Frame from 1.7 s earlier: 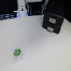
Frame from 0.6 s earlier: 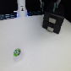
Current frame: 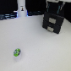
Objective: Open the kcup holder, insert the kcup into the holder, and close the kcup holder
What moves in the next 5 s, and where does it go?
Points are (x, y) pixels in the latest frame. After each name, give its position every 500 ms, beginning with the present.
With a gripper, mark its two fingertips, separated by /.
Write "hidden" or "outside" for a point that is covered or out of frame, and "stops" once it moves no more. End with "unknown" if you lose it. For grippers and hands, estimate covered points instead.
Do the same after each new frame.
black k-cup holder drawer with gray handle: (54, 16) (54, 16) (54, 16) (54, 16) (54, 16) (54, 17) (53, 20) (52, 23) (52, 26) stops
robot gripper with teal fingertips: (48, 12)/(58, 13) (49, 15)/(58, 17) (49, 18)/(57, 20) (48, 20)/(56, 22) (48, 21)/(56, 23) (48, 22)/(56, 24) (47, 26)/(55, 28) (46, 30)/(54, 33) (44, 33)/(53, 38) (42, 35)/(52, 41) (38, 36)/(48, 45)

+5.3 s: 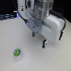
white k-cup with green lid: (17, 55) (17, 55) hidden hidden hidden hidden hidden hidden hidden (31, 30) (40, 21)
robot gripper with teal fingertips: (34, 37)/(43, 48) (26, 39)/(32, 53) (22, 42)/(25, 56) (18, 45)/(19, 58) (17, 49)/(17, 61) (16, 51)/(17, 61) (16, 53)/(16, 59) (17, 50)/(17, 55) (21, 40)/(22, 46) (30, 27)/(33, 33) (38, 17)/(43, 22)

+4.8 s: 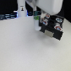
white k-cup with green lid: (37, 23) (45, 19) (51, 15) (55, 15) (56, 15) (55, 16) (54, 18) (54, 19) (53, 18) (52, 20) (52, 22)
robot gripper with teal fingertips: (35, 19)/(40, 25) (42, 15)/(48, 19) (49, 12)/(55, 15) (52, 12)/(58, 14) (53, 12)/(59, 14) (52, 14)/(59, 16) (52, 16)/(58, 17) (51, 17)/(57, 18) (50, 16)/(57, 17) (50, 18)/(56, 20) (49, 20)/(56, 22)

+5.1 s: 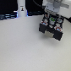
black k-cup holder drawer with gray handle: (52, 26) (52, 26) (52, 26) (52, 26) (52, 26) (52, 26) (52, 25) (52, 23) (53, 21) (54, 18) (54, 16)
robot gripper with teal fingertips: (49, 20)/(56, 22) (48, 20)/(58, 23) (48, 19)/(60, 22) (47, 23)/(59, 26) (45, 29)/(57, 34) (43, 35)/(56, 39) (44, 36)/(56, 37) (45, 34)/(55, 34) (47, 30)/(56, 29) (49, 26)/(57, 25) (50, 23)/(57, 22)

